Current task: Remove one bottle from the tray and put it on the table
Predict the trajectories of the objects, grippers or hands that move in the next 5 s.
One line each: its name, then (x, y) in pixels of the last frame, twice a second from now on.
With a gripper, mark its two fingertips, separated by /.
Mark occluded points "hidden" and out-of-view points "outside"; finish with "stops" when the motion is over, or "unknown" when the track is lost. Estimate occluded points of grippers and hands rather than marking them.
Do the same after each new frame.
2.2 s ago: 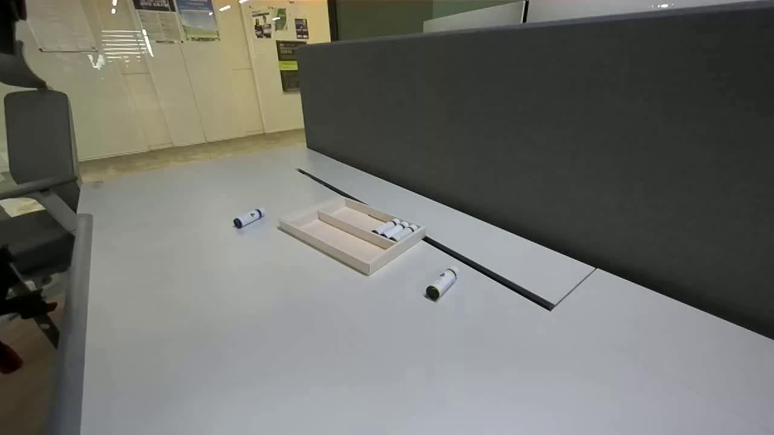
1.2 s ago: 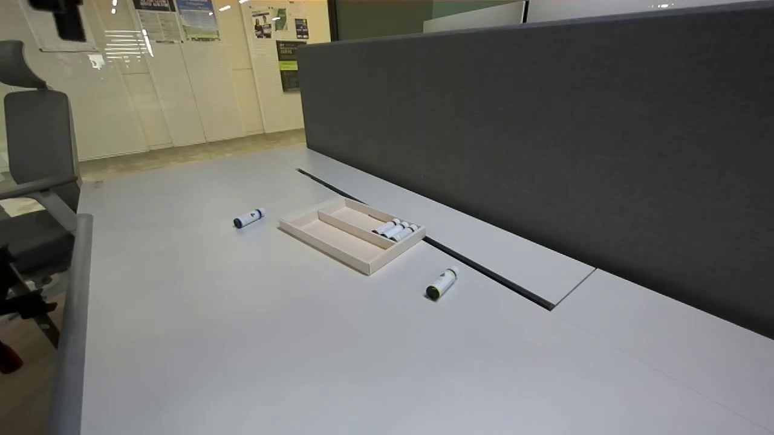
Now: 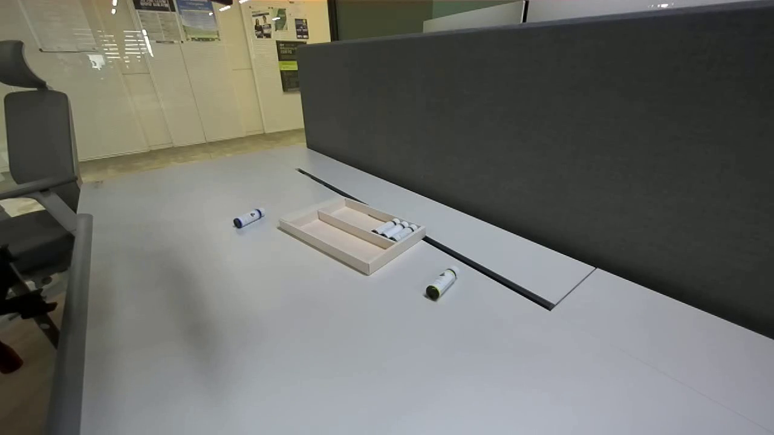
gripper: outside outside/(226, 0) (364, 45)/(312, 51) (397, 121)/(354, 119) (384, 174)/(348, 165) (385, 174)/(350, 165) (389, 194)/(358, 184) (390, 213)/(360, 202) (389, 220)/(360, 208) (388, 229)/(359, 217) (380, 234)/(357, 224)

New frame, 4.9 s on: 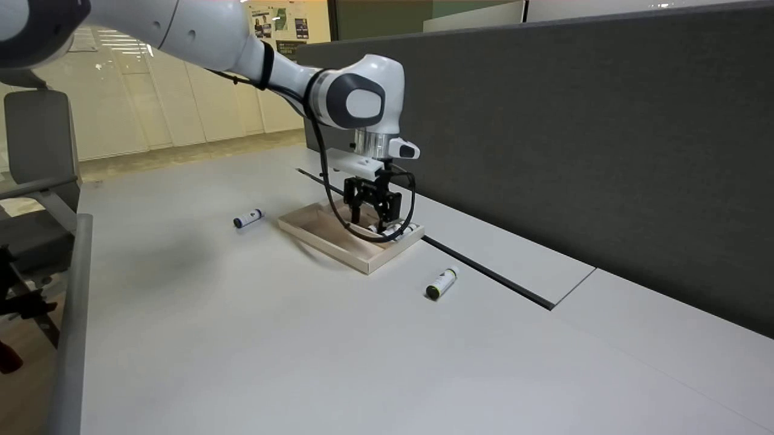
white bottle with dark cap: (380, 225) (376, 212) (373, 199) (368, 189) (357, 190) (336, 190) (300, 194) (268, 213) (273, 242) (280, 260) (284, 264)
gripper: (381, 235)/(356, 224) (374, 228)/(364, 223) (371, 216)/(362, 212) (371, 193)/(363, 189) (361, 193)/(352, 190) (342, 192)/(333, 188) (303, 194)/(293, 190) (272, 216)/(262, 212) (277, 244)/(268, 240) (283, 263)/(275, 258) (290, 269)/(278, 261)

